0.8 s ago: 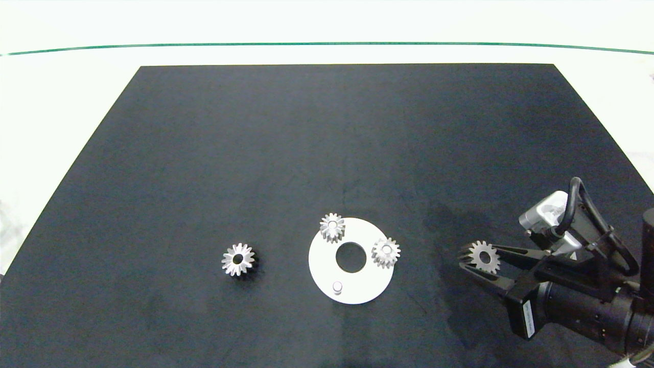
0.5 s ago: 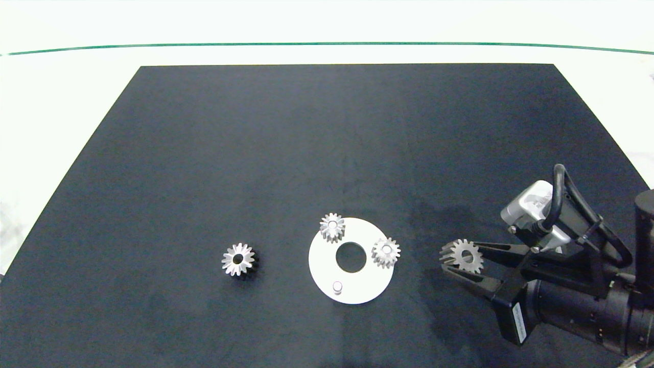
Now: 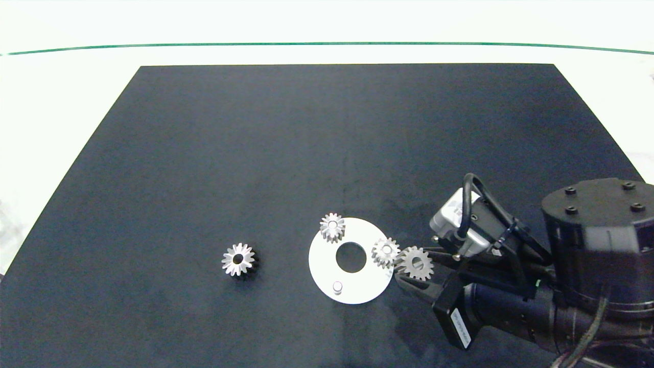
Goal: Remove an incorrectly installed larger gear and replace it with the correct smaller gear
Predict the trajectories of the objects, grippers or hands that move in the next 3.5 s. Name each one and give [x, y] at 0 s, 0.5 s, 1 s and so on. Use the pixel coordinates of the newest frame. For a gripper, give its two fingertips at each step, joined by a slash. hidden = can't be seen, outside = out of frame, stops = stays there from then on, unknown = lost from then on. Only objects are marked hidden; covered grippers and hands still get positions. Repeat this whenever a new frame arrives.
small silver gear: [415, 264] [372, 274] [354, 281] [345, 285] [342, 283] [340, 285] [338, 286] [346, 280]
robot's right gripper: [409, 267]/[417, 257] [362, 276]/[370, 265] [347, 283]/[355, 272] [338, 290]/[346, 278] [336, 288]/[344, 276] [333, 290]/[340, 279] [316, 317]/[355, 260] [332, 291]/[374, 241]

